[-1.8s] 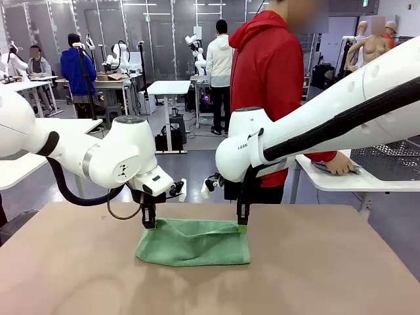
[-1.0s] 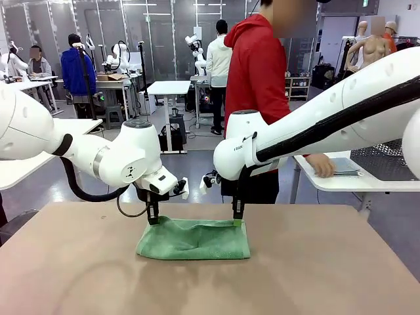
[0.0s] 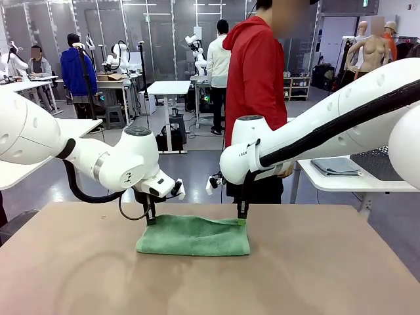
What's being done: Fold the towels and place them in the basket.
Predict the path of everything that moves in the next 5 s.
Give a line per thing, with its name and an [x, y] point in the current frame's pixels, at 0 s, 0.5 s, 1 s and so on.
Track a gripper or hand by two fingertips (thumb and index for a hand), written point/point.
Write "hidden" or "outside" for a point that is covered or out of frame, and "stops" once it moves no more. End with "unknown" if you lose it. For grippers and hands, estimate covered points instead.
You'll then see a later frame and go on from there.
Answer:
stack of folded green towels: hidden hidden hidden hidden hidden hidden hidden [305, 130] hidden hidden [337, 78]
hand on the left: [293, 171]/[287, 177] [291, 177]/[283, 184] [289, 191]/[278, 197] [288, 182]/[278, 187] outside outside outside [331, 95]/[335, 100] outside outside [354, 79]/[358, 85]
hand on the right: outside outside outside outside outside outside outside [299, 94]/[304, 98] outside outside [324, 73]/[327, 79]
robot's left gripper: [152, 226]/[152, 224] [152, 229]/[151, 222] [151, 227]/[149, 211] [123, 219]/[128, 200] [102, 213]/[114, 194] [106, 219]/[120, 202] [109, 213]/[121, 199] [104, 212]/[114, 199] stops
robot's right gripper: [241, 223]/[241, 224] [241, 221]/[240, 224] [238, 208]/[236, 222] [249, 209]/[246, 223] [263, 212]/[252, 218] [261, 216]/[248, 203] [258, 216]/[246, 202] [260, 216]/[247, 202] [255, 213]/[241, 200] [246, 217]/[226, 207] [252, 225]/[229, 218]

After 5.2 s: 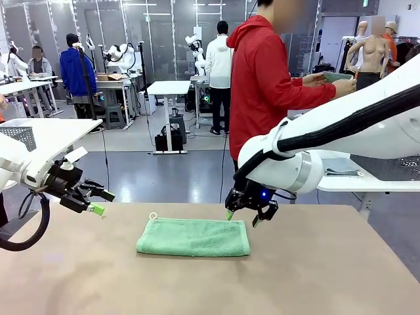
green towel: [194, 238] [194, 238] [194, 238] [194, 238] [194, 238] [194, 238] [195, 238] [198, 237] [208, 236] [226, 234] [225, 234]
stack of folded green towels: [337, 78] hidden hidden hidden hidden hidden hidden hidden hidden [305, 126] [311, 124]
hand on the right: [324, 73]/[327, 79] outside outside [300, 114]/[304, 116] outside outside outside outside outside [299, 119]/[308, 118] [312, 119]/[318, 118]
robot's right gripper: [252, 226]/[229, 219] [251, 230]/[228, 223] [252, 237]/[229, 231] [252, 238]/[229, 233] [251, 239]/[231, 235] [247, 239]/[234, 237] [243, 238]/[239, 237] [242, 238]/[240, 237] [258, 233]/[257, 233] [271, 232]/[269, 231] [265, 218]/[263, 217]

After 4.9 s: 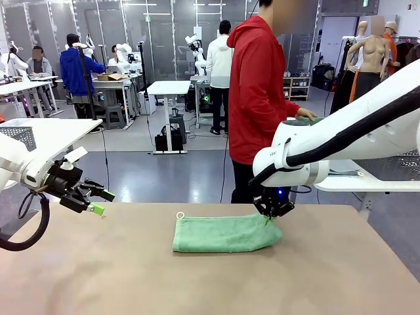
green towel: [226, 234] [217, 234] [206, 234] [202, 235] stops
hand on the left: outside outside outside outside outside outside outside outside outside [349, 148]/[346, 154] [353, 157]/[347, 163]
robot's right gripper: [267, 222]/[266, 222] [245, 210]/[243, 210] [218, 211]/[216, 210] [197, 214]/[195, 214] [193, 218]/[187, 216] [194, 217]/[181, 212] [208, 220]/[189, 214] [244, 225]/[221, 218] stops

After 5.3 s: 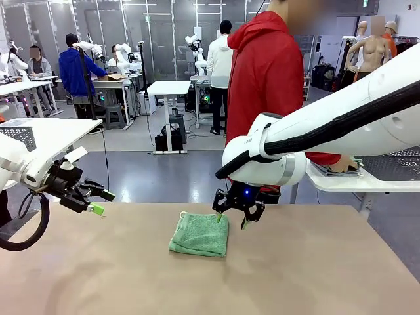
green towel: [200, 235] [200, 235] [200, 235] [200, 235] [200, 235] [200, 235] [200, 235] [225, 230] [270, 227] [302, 227] [323, 225]
hand on the left: [358, 165]/[349, 171] [346, 168]/[341, 173] [322, 173]/[315, 178] outside outside outside outside outside [272, 161]/[264, 165] [271, 160]/[263, 164] [270, 157]/[261, 162]
hand on the right: outside outside outside outside outside outside outside [293, 116]/[300, 115] [299, 111]/[305, 109] [303, 109]/[309, 108] [303, 114]/[309, 112]
robot's right gripper: [241, 228]/[218, 222] [234, 234]/[212, 227] [232, 236]/[211, 229] [229, 237]/[211, 231] [221, 236]/[216, 234] [219, 234]/[217, 234] [219, 235]/[217, 234] [244, 228]/[243, 227] [290, 226]/[288, 225] [339, 221]/[337, 221] [346, 221]/[335, 220]

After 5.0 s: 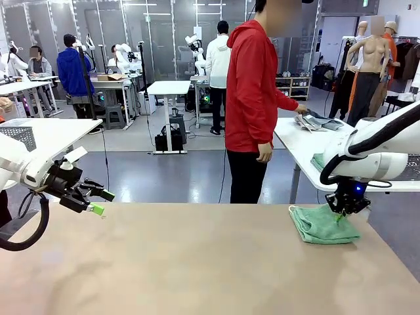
light blue towel: [322, 121] [315, 113] [308, 106] [292, 120] [272, 139] [253, 159] [248, 164] [222, 173] [198, 172] [189, 179] [189, 223]
hand on the left: [270, 157]/[261, 162] [278, 142]/[272, 148] [286, 127]/[282, 133] [279, 124]/[277, 130] [268, 123]/[268, 129] [257, 123]/[259, 128] [234, 143]/[233, 151] [191, 145]/[194, 156] [147, 128]/[149, 138] [129, 127]/[123, 132] [141, 182]/[134, 187]
hand on the right: [303, 114]/[309, 112] [309, 96]/[315, 96] [315, 79]/[320, 79] [301, 87]/[304, 90] [281, 102]/[282, 107] [261, 117]/[260, 125] [250, 117]/[247, 127] [242, 136]/[239, 145] [247, 128]/[243, 134] [255, 117]/[251, 122] [243, 175]/[244, 180]
robot's right gripper: [346, 221]/[335, 220] [354, 214]/[333, 212] [387, 194]/[357, 192] [387, 201]/[357, 199] stops

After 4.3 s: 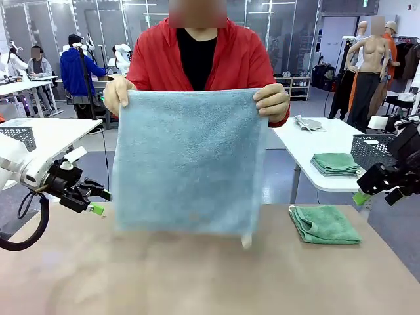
light blue towel: [190, 161] [189, 205] [188, 249] [187, 257] stops
hand on the left: [125, 106]/[119, 110] [136, 160]/[130, 165] [148, 214]/[141, 220] [152, 216]/[146, 223] [156, 198]/[151, 206] [157, 199]/[153, 205] [184, 200]/[178, 206] [196, 200]/[190, 207] outside outside outside
hand on the right: [259, 94]/[254, 98] [248, 152]/[247, 157] [237, 210]/[239, 215] [238, 214]/[243, 220] [245, 192]/[253, 201] [245, 186]/[251, 194] outside outside outside outside outside
robot's left gripper: [104, 212]/[114, 199] [104, 212]/[114, 199] [104, 212]/[114, 199] [104, 212]/[114, 199] [115, 208]/[124, 195] [148, 237]/[154, 215] [134, 272]/[141, 243] [128, 279]/[136, 249] [122, 275]/[132, 248] [123, 276]/[132, 248] [118, 283]/[128, 256]
robot's right gripper: [387, 203]/[357, 201] [387, 203]/[357, 201] [387, 203]/[357, 201] [387, 203]/[357, 201] [363, 200]/[337, 207] [282, 204]/[272, 225] [250, 235]/[253, 259] [249, 255]/[253, 279] [244, 265]/[248, 292] [243, 266]/[247, 292] [247, 270]/[250, 296]

